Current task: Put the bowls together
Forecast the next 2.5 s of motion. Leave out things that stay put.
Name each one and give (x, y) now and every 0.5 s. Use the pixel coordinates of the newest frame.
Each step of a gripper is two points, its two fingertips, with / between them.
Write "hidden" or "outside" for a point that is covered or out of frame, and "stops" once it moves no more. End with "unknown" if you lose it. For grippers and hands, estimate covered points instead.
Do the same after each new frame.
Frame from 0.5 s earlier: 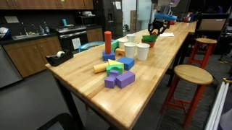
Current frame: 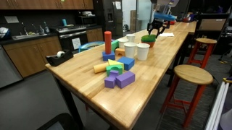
gripper: (156, 39)/(149, 37) (157, 37)/(147, 35) (157, 36)/(146, 34) (159, 28)/(148, 27) (156, 24)/(145, 26) (155, 24)/(143, 27)

